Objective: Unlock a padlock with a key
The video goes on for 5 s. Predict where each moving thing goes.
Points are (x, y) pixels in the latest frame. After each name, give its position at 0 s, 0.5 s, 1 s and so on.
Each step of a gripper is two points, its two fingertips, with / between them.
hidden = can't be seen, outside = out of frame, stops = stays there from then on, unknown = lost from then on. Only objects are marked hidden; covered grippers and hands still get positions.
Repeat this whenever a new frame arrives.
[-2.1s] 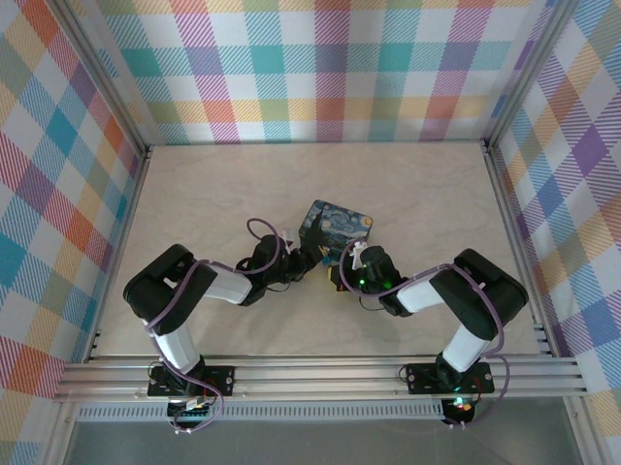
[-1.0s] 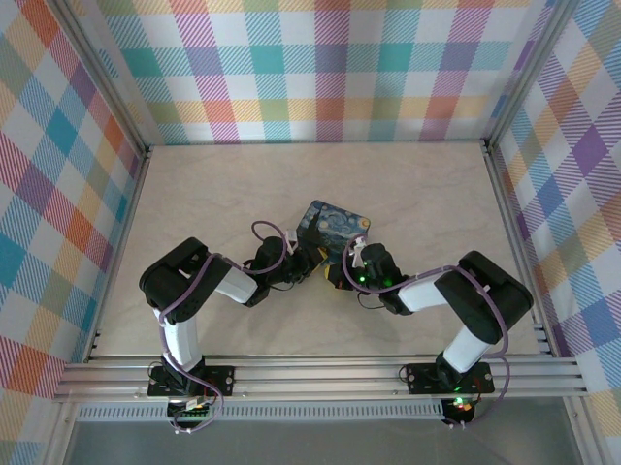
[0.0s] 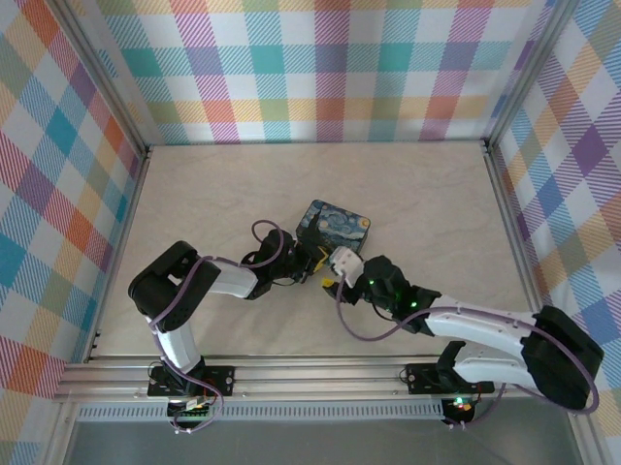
small blue padlock: (324, 261) (324, 261) (324, 261) (324, 259) (326, 261) (330, 265) (334, 268) (334, 269) (330, 270) (331, 266) (332, 265)
robot's left gripper: (327, 251)/(328, 250) (327, 251)/(328, 250) (327, 251)/(328, 250) (327, 250)/(327, 249) (327, 250)/(328, 248) (320, 256)/(328, 245) (284, 240)/(300, 226) (285, 234)/(306, 225) (288, 236)/(308, 230) (290, 245)/(308, 239) (286, 252)/(306, 244)
robot's right gripper: (327, 272)/(342, 255) (331, 275)/(337, 260) (332, 263)/(334, 257) (333, 259)/(333, 259) (332, 260)/(332, 260) (336, 270)/(336, 270) (340, 276)/(340, 276) (340, 275)/(341, 275) (342, 270)/(351, 270) (343, 242)/(354, 242) (342, 255)/(354, 255)

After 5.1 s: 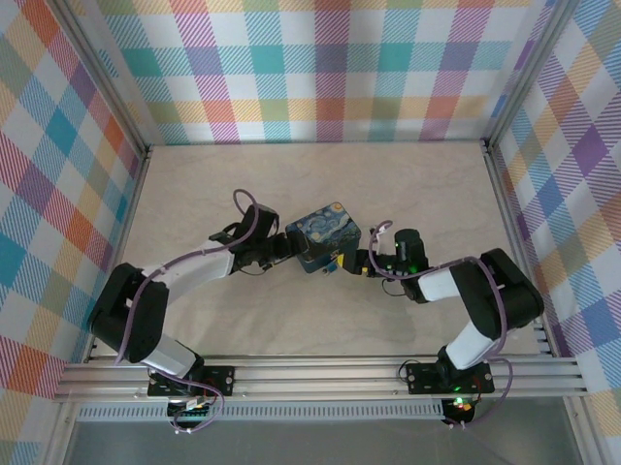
small blue padlock: (332, 265) (331, 266) (331, 266) (331, 266) (331, 266) (332, 266) (333, 264) (338, 260) (346, 266) (356, 283) (365, 300)
small silver key: (325, 271) (325, 271) (324, 271) (324, 271) (324, 272) (326, 273) (329, 272) (334, 268) (343, 273) (352, 291) (360, 310)
robot's left gripper: (285, 248)/(306, 240) (301, 227)/(318, 222) (309, 232)/(324, 227) (311, 230)/(325, 225) (311, 229)/(325, 224) (310, 228)/(325, 223) (310, 228)/(324, 223) (310, 228)/(325, 223) (291, 222)/(314, 217) (256, 228)/(285, 223) (242, 229)/(273, 223)
robot's right gripper: (340, 255)/(351, 254) (334, 255)/(344, 255) (328, 253)/(337, 252) (328, 254)/(335, 253) (332, 253)/(336, 253) (335, 255)/(336, 255) (339, 254)/(340, 254) (345, 250)/(345, 250) (356, 248)/(357, 248) (371, 267)/(371, 267) (370, 289)/(370, 289)

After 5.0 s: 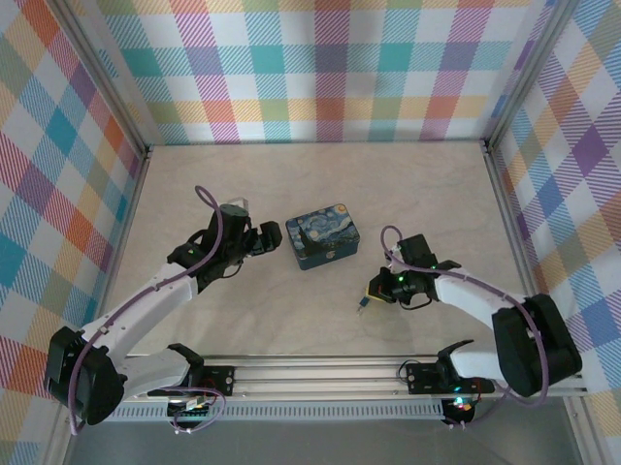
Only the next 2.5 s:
robot's left gripper: (242, 229)/(273, 223) (240, 231)/(271, 225) (223, 226)/(256, 219) (184, 221)/(222, 211) (181, 229)/(217, 223) (196, 230)/(229, 228)
robot's right gripper: (370, 289)/(370, 289) (366, 288)/(370, 289) (370, 267)/(383, 270) (399, 230)/(434, 233) (422, 234)/(456, 238) (414, 228)/(446, 228)

